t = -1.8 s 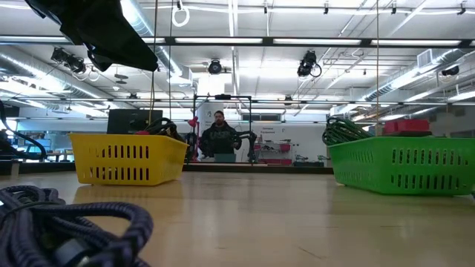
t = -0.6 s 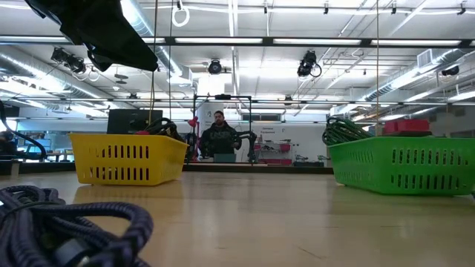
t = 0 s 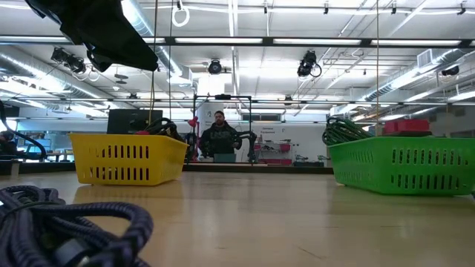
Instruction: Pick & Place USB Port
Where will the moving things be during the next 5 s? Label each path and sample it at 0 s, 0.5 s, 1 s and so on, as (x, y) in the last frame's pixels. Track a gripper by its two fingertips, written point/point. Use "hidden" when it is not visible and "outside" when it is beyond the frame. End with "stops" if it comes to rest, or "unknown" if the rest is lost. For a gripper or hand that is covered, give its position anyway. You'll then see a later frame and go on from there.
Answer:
black coiled cable: hidden hidden hidden hidden hidden hidden (179, 1) (178, 1) (174, 2) (178, 5) (151, 51)
robot's left gripper: (156, 67)/(155, 61) (161, 59)/(161, 53) outside outside outside outside outside outside outside outside (144, 70)/(145, 69)
robot's right gripper: outside outside outside outside outside outside outside outside outside outside (309, 27)/(308, 39)

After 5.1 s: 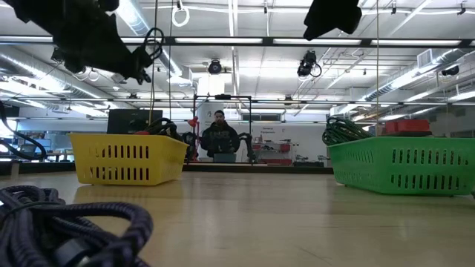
black coiled cable: (145, 58) (146, 108) (149, 113) (151, 119) stops
purple braided cable: (63, 231) (63, 231) (63, 231) (63, 231) (63, 231) (63, 231) (63, 231) (63, 231) (69, 231) (100, 231) (119, 233)
robot's left gripper: (142, 74)/(143, 73) (139, 120)/(140, 119) (140, 127)/(141, 126) (138, 129)/(142, 128) (133, 133)/(137, 131) (129, 91)/(131, 85) (89, 5)/outside (55, 112)/outside (71, 145)/outside (88, 197)/(27, 219) (62, 256)/outside
robot's right gripper: (308, 28)/(308, 39) (304, 25)/(304, 36) (302, 24)/(303, 35) (301, 25)/(301, 36) (299, 25)/(300, 36) (299, 25)/(300, 35) (299, 24)/(300, 35) (299, 24)/(300, 35) (297, 29)/(298, 40) (293, 28)/(293, 38) (293, 27)/(293, 38)

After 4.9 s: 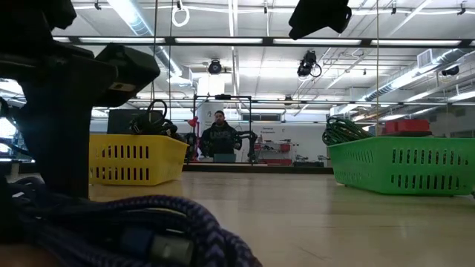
purple braided cable: (119, 233) hidden hidden hidden hidden hidden (194, 1) (206, 3) (255, 21) (319, 51) (372, 64)
robot's left gripper: (59, 256)/outside (128, 146)/(124, 147) outside outside outside outside outside outside outside (175, 3)/(176, 3) (165, 14)/(166, 14)
robot's right gripper: (293, 27)/(293, 38) (292, 27)/(293, 37) (285, 17)/(286, 31) outside outside outside outside outside (251, 2)/(252, 3) (307, 35)/(307, 36) (354, 52)/(354, 53)

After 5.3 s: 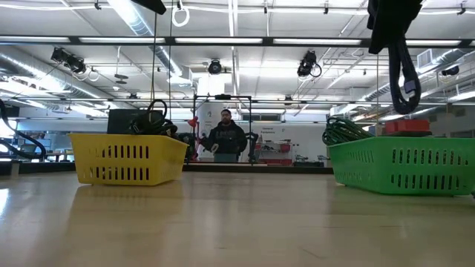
purple braided cable: (399, 67) (404, 80) (408, 93) (404, 103) (392, 108) (383, 115) (375, 123) stops
robot's right gripper: (374, 50)/(374, 52) (403, 109)/(403, 110) (393, 108)/(392, 109) (386, 108)/(384, 110) (372, 107)/(370, 109) (395, 107)/(392, 111) outside outside outside outside outside

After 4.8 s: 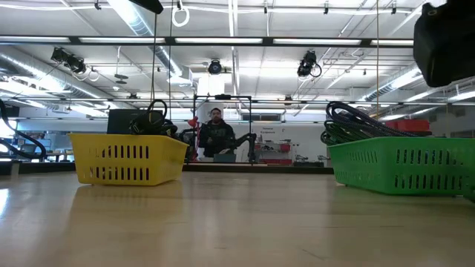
green braided cable: (471, 194) (457, 197) (450, 197) (433, 183) (441, 140) (422, 79) (409, 94) (395, 108) (385, 121) (386, 125) (387, 129)
robot's left gripper: (160, 11)/(161, 11) (160, 11)/(161, 11) (160, 11)/(161, 11) (160, 11)/(161, 11) (160, 11)/(161, 11) (160, 12)/(161, 11) (160, 11)/(161, 11) (160, 11)/(161, 11) (160, 11)/(161, 11) (160, 11)/(161, 11) (165, 1)/(166, 2)
robot's right gripper: outside outside outside outside outside (451, 87)/(451, 87) (408, 104)/(408, 104) (398, 121)/(398, 121) (394, 125)/(396, 125) (386, 121)/(389, 122) (319, 13)/(321, 18)

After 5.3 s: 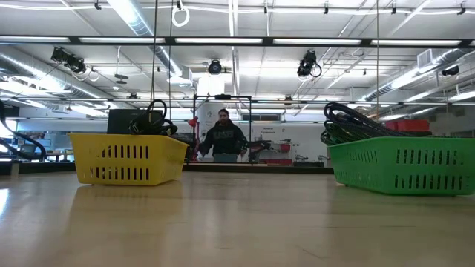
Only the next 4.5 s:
robot's left gripper: outside outside (101, 25)/(100, 24) (80, 67)/(79, 66) (71, 63)/(69, 62) (71, 62)/(69, 61) (112, 63)/(111, 62) (128, 72)/(128, 72) (125, 79)/(125, 79) (121, 82)/(121, 82)
robot's right gripper: outside outside (379, 10)/(375, 17) (386, 51)/(381, 57) (386, 54)/(382, 61) (387, 54)/(382, 61) (379, 30)/(376, 38) (374, 37)/(373, 43) (371, 49)/(372, 55) (370, 51)/(371, 56)

